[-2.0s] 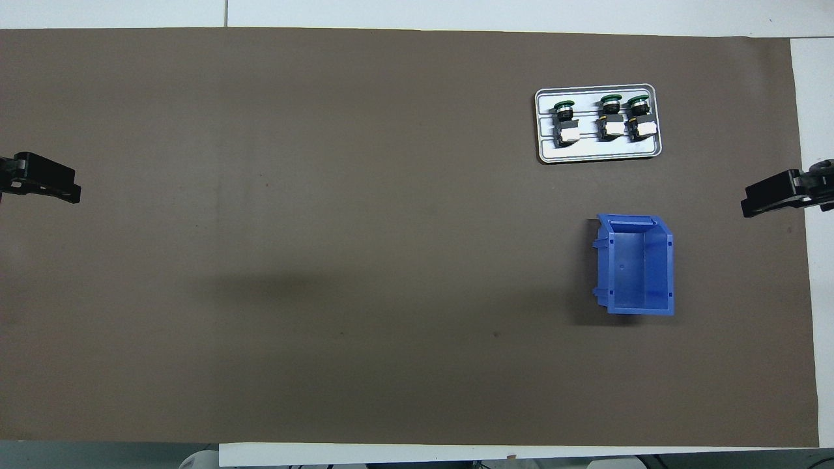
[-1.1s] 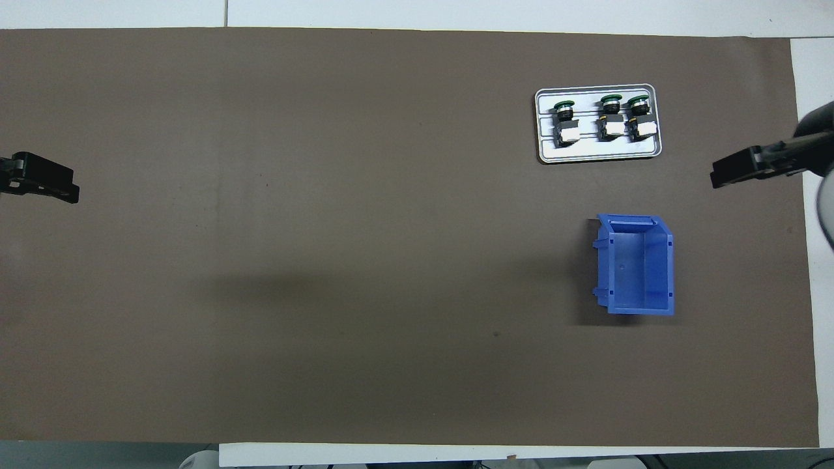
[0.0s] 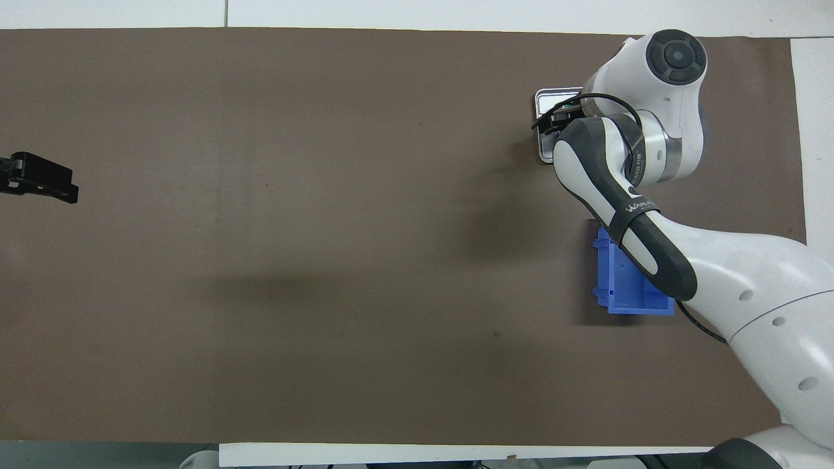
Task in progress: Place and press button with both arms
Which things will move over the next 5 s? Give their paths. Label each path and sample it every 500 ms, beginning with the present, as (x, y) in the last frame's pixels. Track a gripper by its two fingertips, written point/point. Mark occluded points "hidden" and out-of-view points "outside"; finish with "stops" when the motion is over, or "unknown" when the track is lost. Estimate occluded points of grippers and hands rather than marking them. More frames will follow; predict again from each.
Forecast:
robot's left gripper: (67, 194)/outside (67, 194)/outside (67, 194)/outside (67, 194)/outside (67, 194)/outside (67, 195)/outside (67, 195)/outside (67, 196)/outside (68, 193)/outside (123, 202)/(53, 231) (223, 210)/(167, 248)
robot's right gripper: (588, 121)/(546, 129) (582, 125)/(551, 131) (576, 121)/(556, 124) (494, 153)/(473, 149) (418, 212)/(401, 200) (401, 218)/(397, 198) (403, 227)/(403, 208) (405, 233)/(402, 193) (499, 188)/(480, 134) (654, 186)/(604, 143) (773, 191)/(704, 171)

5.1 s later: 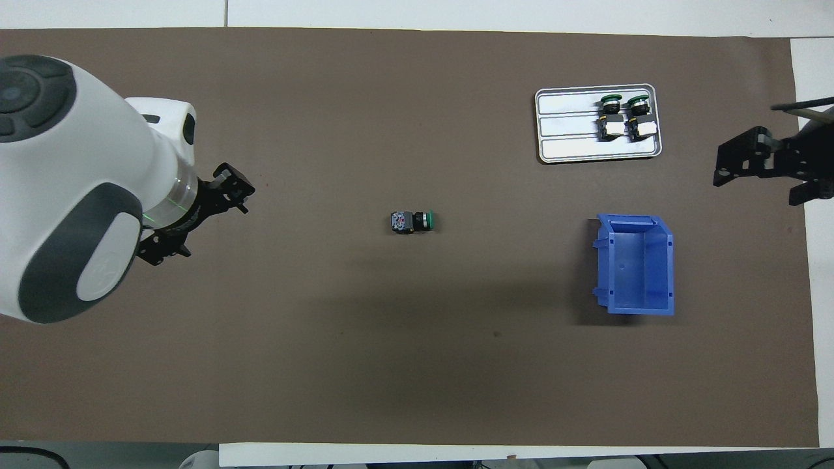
green-capped push button: (412, 221) (412, 221) (412, 221) (412, 221) (412, 221) (412, 221) (412, 221) (412, 221) hidden hidden (395, 181)
robot's left gripper: (238, 207)/(185, 247) (321, 197)/(289, 243) (374, 191)/(352, 239) (415, 199)/(399, 245) (416, 197)/(407, 242) (417, 195)/(410, 238) (417, 202)/(413, 227) (418, 201)/(415, 225) (420, 208)/(417, 227) (421, 201)/(418, 221) (392, 168)/(392, 190)
robot's right gripper: (791, 196)/(720, 179) outside/(772, 207) stops

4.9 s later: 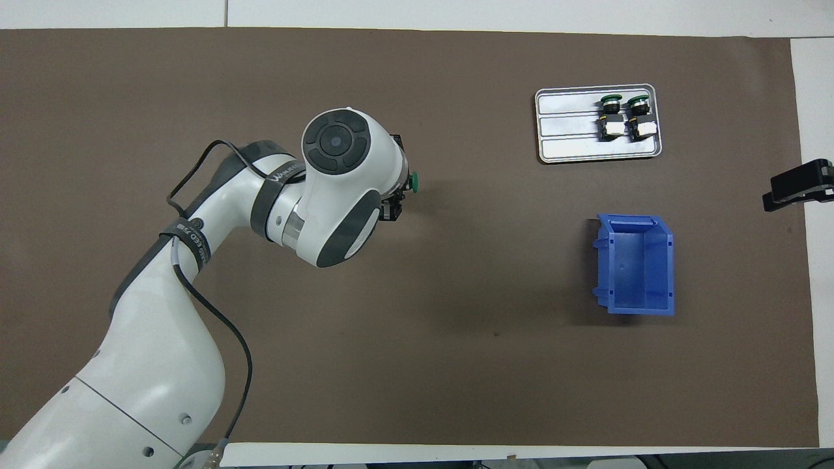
green-capped push button: (396, 182) (391, 175) (391, 167) (389, 169) (385, 173) (379, 180) (375, 187) (380, 201) (386, 219) (382, 220) (379, 221)
robot's left gripper: (399, 173)/(398, 194) (387, 169)/(388, 190) (394, 157)/(393, 179) (387, 158)/(387, 180) (392, 160)/(392, 182) (383, 170)/(382, 192) (372, 176)/(372, 198) (386, 190)/(386, 211) (389, 208)/(389, 229) (379, 208)/(381, 229) (378, 208)/(381, 228)

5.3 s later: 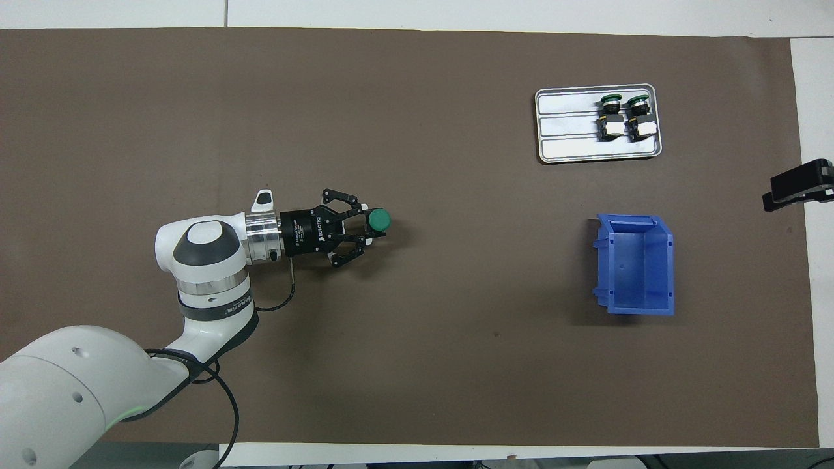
robot's left gripper: (378, 208)/(381, 229) (380, 210)/(383, 231) (383, 213)/(385, 234) (382, 213)/(384, 233) (381, 213)/(384, 233) (379, 210)/(382, 234) (370, 197)/(377, 243) (361, 195)/(368, 243) (344, 196)/(345, 248) (314, 183)/(300, 234) (345, 198)/(310, 237)
robot's right gripper: outside/(770, 203) outside/(770, 203) outside/(770, 203) outside/(770, 203) outside/(770, 203) outside/(770, 203) outside/(770, 203) outside/(770, 203) outside/(770, 203) (831, 208)/(763, 210) (686, 197)/(663, 201)

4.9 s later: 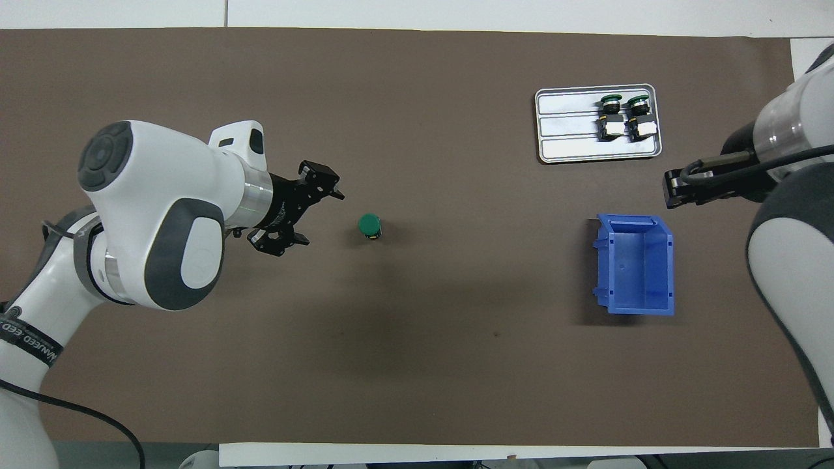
robot's left gripper: (335, 194)/(304, 235) (358, 208)/(319, 233) (356, 212)/(354, 214) (366, 218)/(365, 218) (368, 221)/(368, 221) (368, 223)/(368, 223) (357, 215)/(355, 216) (294, 183)/(253, 201) (171, 185)/(114, 202) (97, 211)/(31, 225) (55, 213)/outside
robot's right gripper: (702, 196)/(671, 200) (717, 193)/(675, 197) (736, 191)/(676, 196) (736, 192)/(675, 197) (738, 188)/(674, 193) (743, 188)/(678, 192) (745, 187)/(677, 192) (685, 184)/(616, 191) (474, 213)/(411, 212) (393, 197)/(338, 197) (387, 211)/(340, 215)

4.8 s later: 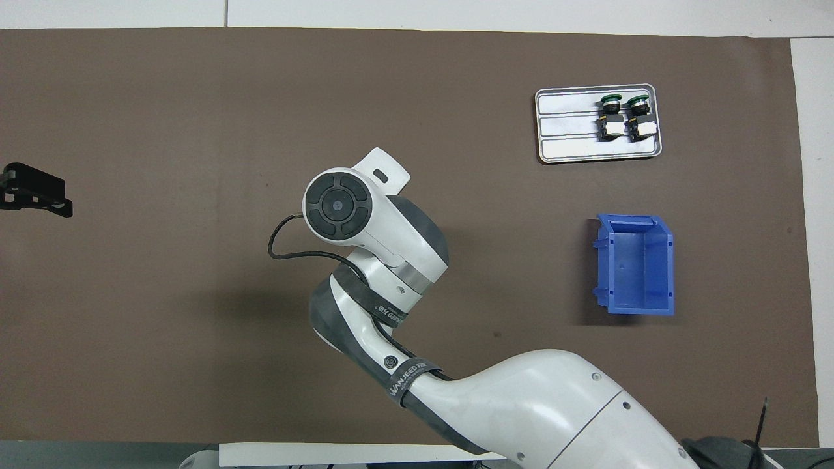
green-capped push button: hidden hidden hidden hidden (640, 194) (639, 206) (639, 230) (635, 245) stops
robot's left gripper: (62, 209)/outside (42, 214)/outside (40, 214)/outside (40, 214)/outside (40, 214)/outside (42, 214)/outside (43, 214)/outside (44, 209)/outside (46, 208)/outside (55, 208)/outside (67, 209)/outside
robot's right gripper: (385, 209)/(336, 212) (393, 222)/(355, 225) (381, 222)/(364, 223) (458, 177)/(437, 177) (605, 179)/(581, 181) (678, 198)/(657, 200) (656, 227)/(637, 228) (652, 247)/(633, 248) (650, 249)/(624, 251) (668, 232)/(630, 234) (746, 194)/(680, 197)

